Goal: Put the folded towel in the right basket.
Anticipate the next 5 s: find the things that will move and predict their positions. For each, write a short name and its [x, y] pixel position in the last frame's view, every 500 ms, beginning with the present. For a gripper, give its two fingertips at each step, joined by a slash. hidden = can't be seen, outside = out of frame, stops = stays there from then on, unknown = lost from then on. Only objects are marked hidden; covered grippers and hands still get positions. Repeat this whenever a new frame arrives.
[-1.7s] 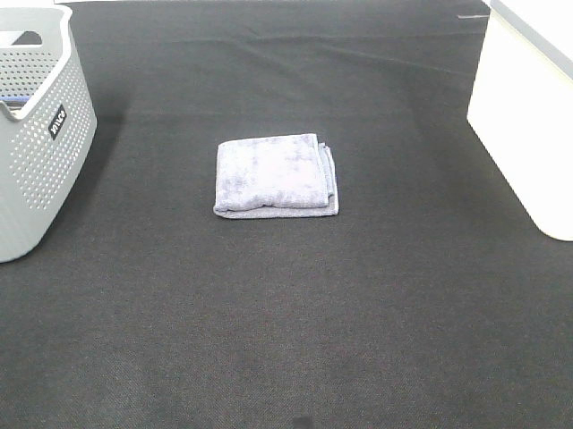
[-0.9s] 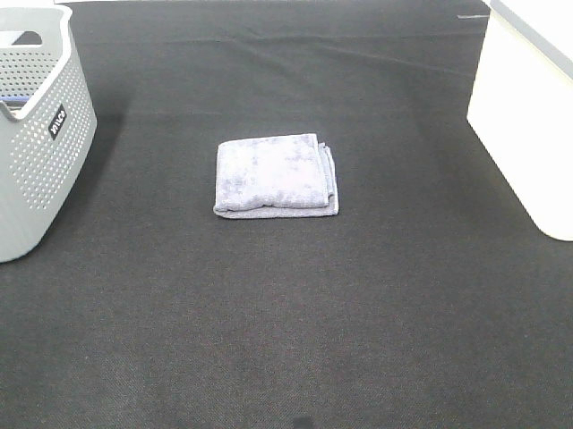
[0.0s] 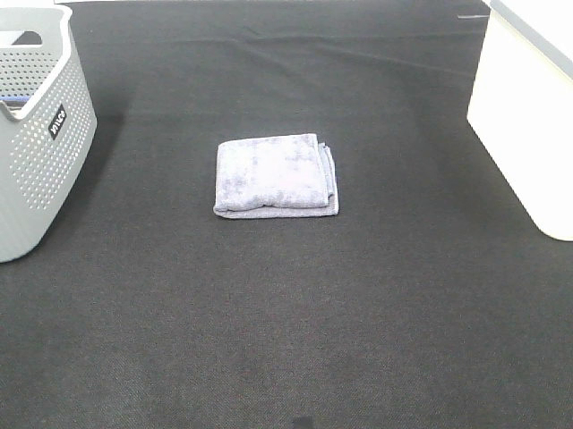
black robot gripper: outside outside outside outside outside outside outside [501, 41]/[544, 40] [377, 74]/[428, 83] [342, 128]/[385, 144] [322, 154]/[359, 173]

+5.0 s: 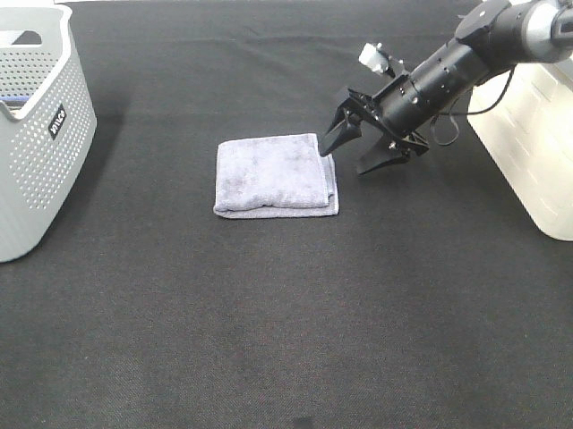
folded lavender towel: [276, 176] [276, 176] [276, 176] [276, 176] [281, 170] [299, 147] [324, 114] [398, 27] [500, 3] hidden hidden
black robot gripper: [322, 154]/[359, 173] [306, 168]/[346, 183] [301, 174]/[343, 186] [316, 167]/[355, 178] [309, 164]/[343, 176] [315, 127]/[335, 134] [320, 95]/[328, 98] outside outside outside outside

